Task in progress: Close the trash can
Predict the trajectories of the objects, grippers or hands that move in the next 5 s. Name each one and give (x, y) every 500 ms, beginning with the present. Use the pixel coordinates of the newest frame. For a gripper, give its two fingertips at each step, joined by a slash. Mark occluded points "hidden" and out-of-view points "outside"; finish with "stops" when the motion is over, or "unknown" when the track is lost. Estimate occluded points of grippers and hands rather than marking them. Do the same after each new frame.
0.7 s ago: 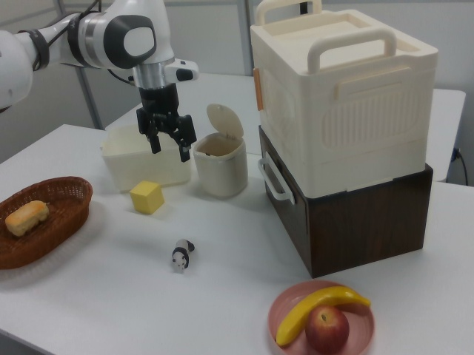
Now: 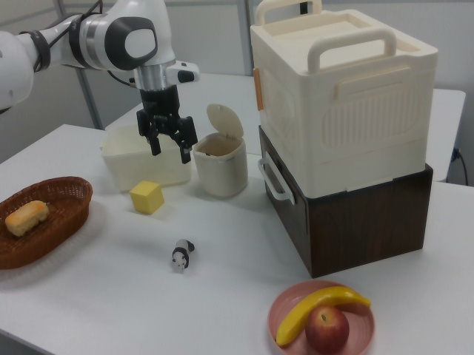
gripper: (186, 162)/(159, 155) (187, 164)/(161, 158) (190, 157)/(176, 154) (202, 114)/(197, 113) (208, 100)/(207, 100) (222, 99)/(222, 99) (225, 109)/(225, 109) (225, 96)/(224, 95) (226, 100)/(226, 100) (227, 93)/(227, 93) (227, 93)/(227, 93)

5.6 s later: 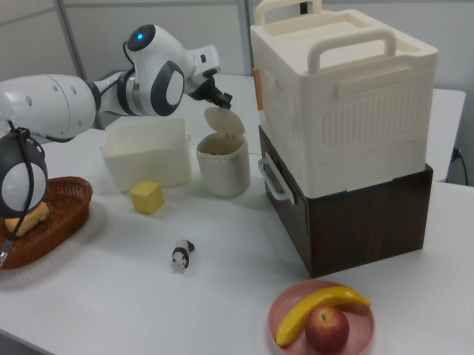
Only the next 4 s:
gripper: (228, 109)/(228, 109) (213, 121)/(213, 121) (212, 149)/(212, 149) (214, 146)/(214, 146) (208, 136)/(207, 136) (208, 145)/(207, 145) (217, 146)/(216, 146) (217, 146)/(217, 146) (195, 149)/(189, 146)

